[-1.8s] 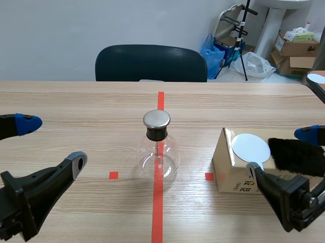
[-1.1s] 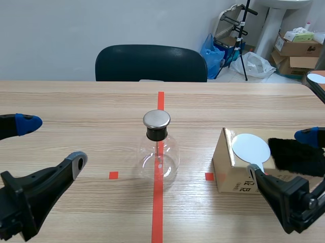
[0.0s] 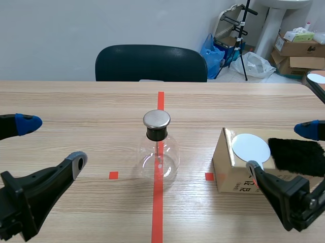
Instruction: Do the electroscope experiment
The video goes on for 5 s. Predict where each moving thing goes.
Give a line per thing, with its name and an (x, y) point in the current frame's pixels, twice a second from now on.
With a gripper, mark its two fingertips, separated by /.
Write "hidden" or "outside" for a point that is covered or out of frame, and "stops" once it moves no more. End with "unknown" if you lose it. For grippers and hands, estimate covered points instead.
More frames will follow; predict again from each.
robot's right gripper: (252, 167)/(295, 134) (255, 188)/(291, 138) (269, 217)/(307, 160) (263, 240)/(294, 183) (260, 225)/(285, 177) (248, 210)/(270, 168) (246, 201)/(266, 160) (245, 201)/(264, 159) (248, 201)/(266, 160) (257, 180)/(257, 179) (257, 178)/(257, 178)

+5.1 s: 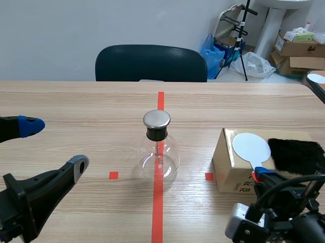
white paddle with red-taped handle: (254, 155) (254, 155) (254, 155) (254, 155) (254, 155) (254, 155) (254, 155) (254, 155) (254, 155) (255, 148) (245, 127)
robot's left gripper: (45, 127)/(84, 156) (45, 127)/(84, 156) (45, 127)/(84, 156) (45, 127)/(84, 156) (45, 127)/(84, 156) (45, 127)/(84, 156) (45, 127)/(84, 156) (45, 127)/(84, 156) (45, 127)/(84, 156) (45, 127)/(84, 156) (51, 132)/(77, 155)
robot's right gripper: (257, 178)/(257, 178) (257, 178)/(257, 178) (257, 178)/(257, 178) (257, 178)/(257, 178) (257, 178)/(257, 178) (257, 178)/(257, 178) (257, 178)/(257, 178) (257, 178)/(257, 178) (257, 178)/(257, 178) (257, 175)/(257, 174) (249, 147)/(249, 146)

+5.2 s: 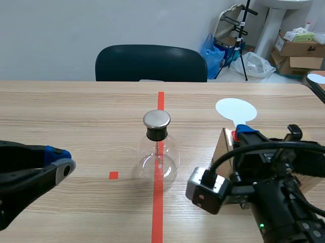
white paddle with red-taped handle: (238, 116) (221, 106) (211, 111) (209, 111) (208, 111) (209, 111) stops
robot's left gripper: (69, 156)/(72, 161) (95, 174)/(95, 174) (119, 160)/(119, 160) (131, 164)/(131, 164) stops
robot's right gripper: (239, 136)/(239, 135) (220, 126)/(220, 125) (212, 128)/(212, 127) (208, 128)/(208, 128) (209, 128)/(209, 128) stops

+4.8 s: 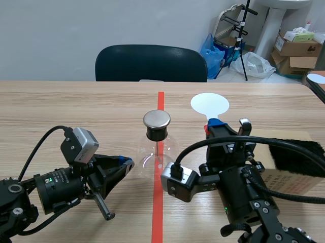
white paddle with red-taped handle: (211, 111) (211, 111) (206, 112) (168, 121) (162, 123) (159, 125) (159, 125) (165, 120) (194, 111) (222, 107) (219, 108)
robot's right gripper: (211, 128)/(212, 127) (211, 128)/(212, 127) (206, 129)/(207, 128) (174, 139)/(174, 139) (167, 143)/(167, 142) (167, 143)/(167, 142) (167, 143)/(167, 142) (170, 141)/(170, 141) (197, 127)/(197, 127) (223, 123)/(223, 122) (220, 123)/(220, 123)

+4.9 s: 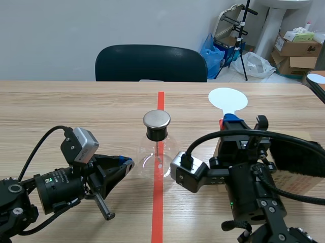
white paddle with red-taped handle: (228, 106) (183, 113) (166, 118) (159, 120) (160, 120) (165, 118) (207, 108) (225, 107) stops
robot's right gripper: (226, 123)/(226, 122) (187, 131)/(187, 130) (168, 139)/(168, 139) (168, 139)/(168, 139) (168, 139)/(168, 139) (172, 137)/(172, 136) (209, 125)/(209, 124) (224, 123)/(224, 123) stops

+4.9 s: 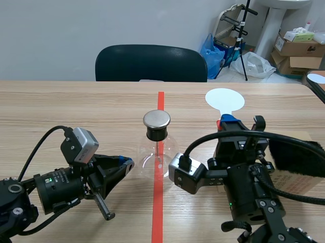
white paddle with red-taped handle: (225, 107) (225, 107) (225, 107) (225, 107) (225, 107) (225, 107) (225, 107) (239, 109) (277, 119) (320, 132) (313, 159)
robot's left gripper: (132, 162)/(132, 162) (132, 162)/(132, 162) (132, 162)/(132, 162) (132, 162)/(132, 162) (132, 162)/(132, 162) (132, 162)/(132, 162) (132, 162)/(132, 162) (132, 162)/(132, 162) (132, 162)/(132, 162) (102, 165)/(102, 165) (73, 172)/(73, 172)
robot's right gripper: (224, 123)/(224, 123) (224, 123)/(224, 123) (224, 123)/(224, 123) (224, 123)/(224, 123) (224, 123)/(224, 123) (224, 123)/(224, 123) (224, 123)/(224, 123) (237, 122)/(238, 122) (271, 147)/(272, 146) outside (321, 179)/(322, 178)

